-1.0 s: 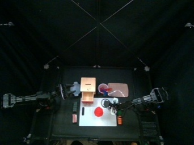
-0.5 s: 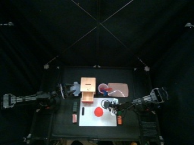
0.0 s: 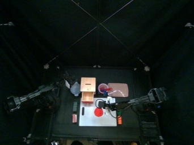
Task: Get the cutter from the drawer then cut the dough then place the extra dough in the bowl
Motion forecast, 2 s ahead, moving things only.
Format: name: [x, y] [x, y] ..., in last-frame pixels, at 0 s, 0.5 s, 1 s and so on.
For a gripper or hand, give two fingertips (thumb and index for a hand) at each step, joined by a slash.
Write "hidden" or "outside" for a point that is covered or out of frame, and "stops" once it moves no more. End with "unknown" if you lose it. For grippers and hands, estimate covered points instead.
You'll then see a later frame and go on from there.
hand on the left: outside [59, 144]/[61, 139] [67, 140]/[65, 132] [70, 139]/[70, 132] [71, 140]/[72, 133]
robot's left gripper: [74, 76]/[78, 81] [82, 71]/[83, 73] [89, 70]/[90, 72] [90, 72]/[91, 74] [92, 75]/[92, 77]
robot's right gripper: [102, 108]/[102, 103] [93, 109]/[93, 108] [89, 111]/[89, 110] [85, 113]/[85, 112] [84, 107]/[84, 107]

